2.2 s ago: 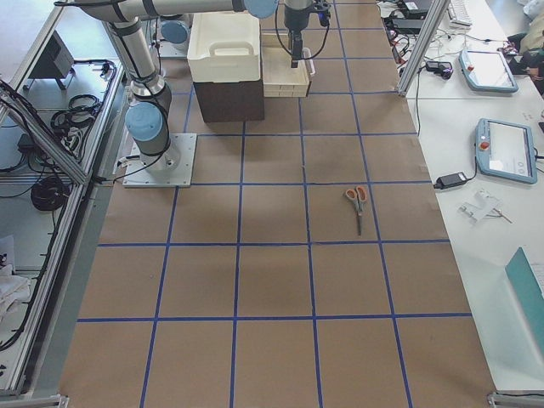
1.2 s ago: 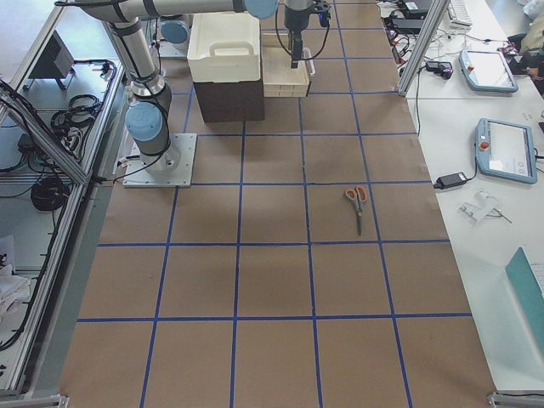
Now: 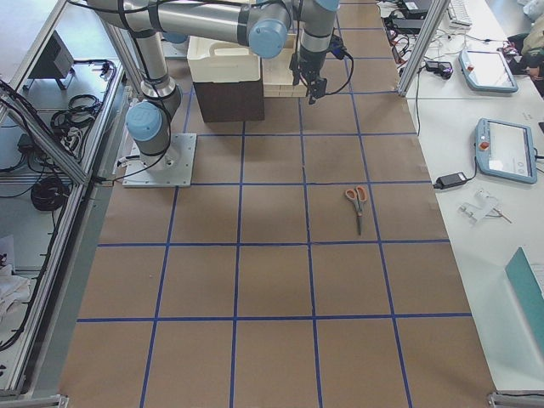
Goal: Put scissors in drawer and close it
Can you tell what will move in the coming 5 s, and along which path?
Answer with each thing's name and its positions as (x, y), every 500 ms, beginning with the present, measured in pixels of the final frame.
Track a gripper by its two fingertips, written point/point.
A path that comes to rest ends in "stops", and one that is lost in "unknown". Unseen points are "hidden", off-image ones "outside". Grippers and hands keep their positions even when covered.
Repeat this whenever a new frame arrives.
orange-handled scissors: (357, 206) (357, 206) (357, 206) (357, 206) (357, 206) (358, 206) (359, 203) (355, 182) (342, 139) (329, 95) (315, 74)
robot's right gripper: (297, 87)/(312, 105) (312, 144)/(336, 155) (333, 192)/(359, 192) (344, 206)/(369, 203) (347, 209)/(371, 207) (349, 210)/(367, 209) (354, 209)/(364, 209) (355, 193)/(365, 192) (341, 141)/(352, 140) (320, 86)/(331, 85) (303, 56)/(313, 55)

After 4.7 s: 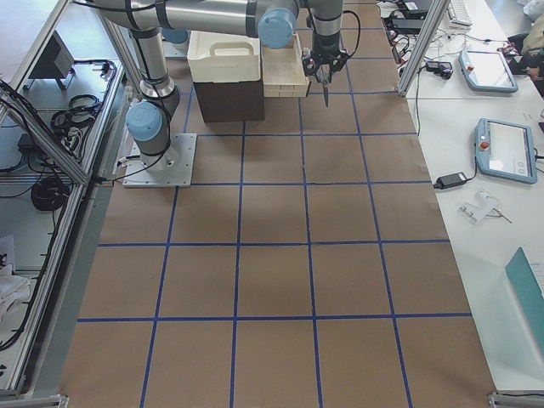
orange-handled scissors: (325, 82) (311, 70) (297, 59) (287, 50) (286, 50) (286, 51) (285, 53) (284, 54) (283, 59) (281, 63) (281, 64)
robot's right gripper: (314, 73)/(324, 72) (297, 53)/(306, 51) (285, 50)/(293, 48) (283, 54)/(291, 53) (283, 55)/(290, 54) (284, 56)/(291, 54) (284, 56)/(291, 55) (281, 57)/(289, 56) (279, 59)/(287, 58) (277, 58)/(289, 57) (278, 54)/(299, 52)

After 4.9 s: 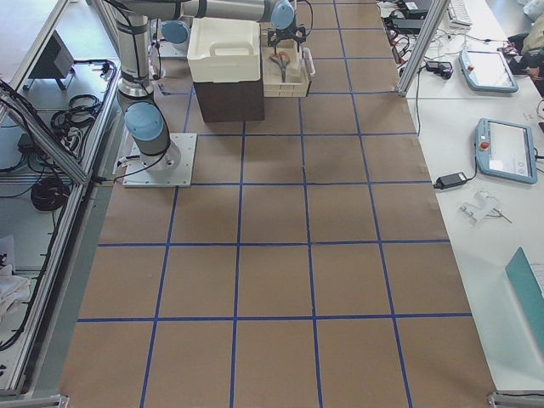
robot's left gripper: outside outside outside outside outside outside outside outside outside (325, 3)/(327, 14) (328, 32)/(331, 44)
robot's right gripper: (276, 55)/(297, 53) (296, 48)/(319, 46) (303, 52)/(328, 53) (298, 47)/(316, 57) (292, 38)/(296, 54) (285, 38)/(284, 55) stops

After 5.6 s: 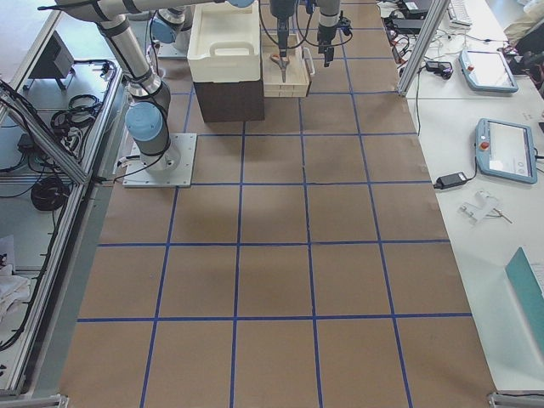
orange-handled scissors: (281, 64) (281, 64) (281, 64) (279, 63) (275, 63) (271, 63) (268, 63) hidden hidden hidden hidden
wooden drawer with white handle: (285, 65) (285, 65) (284, 65) (281, 65) (278, 65) (273, 65) (269, 65) (262, 65) (256, 65) (252, 65) (249, 65)
robot's left gripper: (321, 52)/(326, 64) (313, 52)/(319, 65) (308, 51)/(314, 63) (305, 48)/(310, 61) (301, 45)/(306, 58) (296, 44)/(301, 57) (292, 44)/(297, 58) (286, 45)/(291, 59) (281, 47)/(285, 62) (277, 47)/(281, 63) (271, 47)/(276, 63)

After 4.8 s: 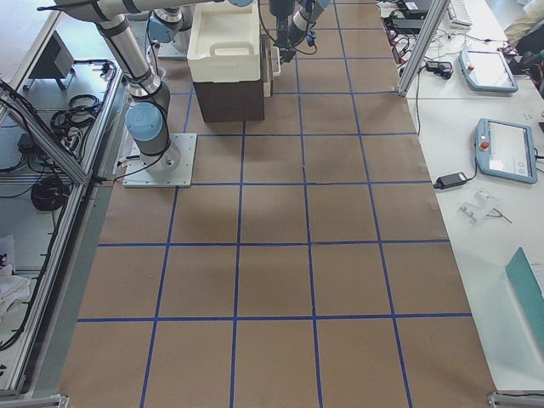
robot's left gripper: (273, 46)/(278, 62) (268, 48)/(273, 64) (265, 48)/(269, 64) (264, 46)/(268, 62) (277, 45)/(282, 60) (299, 32)/(304, 44) (314, 13)/(318, 23) outside outside outside outside
robot's right gripper: (283, 38)/(283, 55) (283, 38)/(283, 55) (283, 38)/(283, 55) (283, 38)/(283, 55) (283, 38)/(283, 55) (283, 38)/(283, 55) (285, 38)/(285, 55) (289, 38)/(289, 55) (294, 37)/(293, 53) stops

